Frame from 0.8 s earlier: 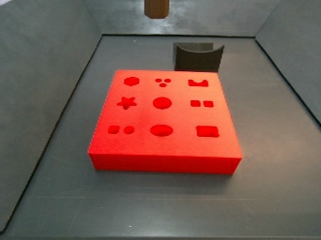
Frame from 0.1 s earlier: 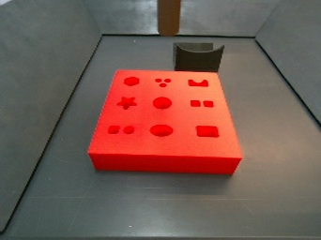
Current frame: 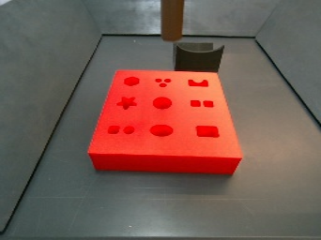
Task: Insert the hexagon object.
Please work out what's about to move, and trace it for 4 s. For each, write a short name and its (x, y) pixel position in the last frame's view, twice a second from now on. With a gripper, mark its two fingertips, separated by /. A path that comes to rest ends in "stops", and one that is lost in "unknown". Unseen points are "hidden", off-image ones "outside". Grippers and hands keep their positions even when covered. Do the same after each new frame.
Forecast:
brown hexagonal peg: (173, 8) (174, 30) (152, 40) (134, 47) (125, 51) (124, 58) (124, 62) (125, 71) (127, 80)
gripper: outside (182, 28)/(162, 23) (155, 45)/(140, 41) (134, 42)/(121, 37) (128, 47)/(116, 42) (131, 53)/(118, 48) (129, 57)/(116, 51) (131, 66)/(118, 60) (135, 80)/(123, 73)

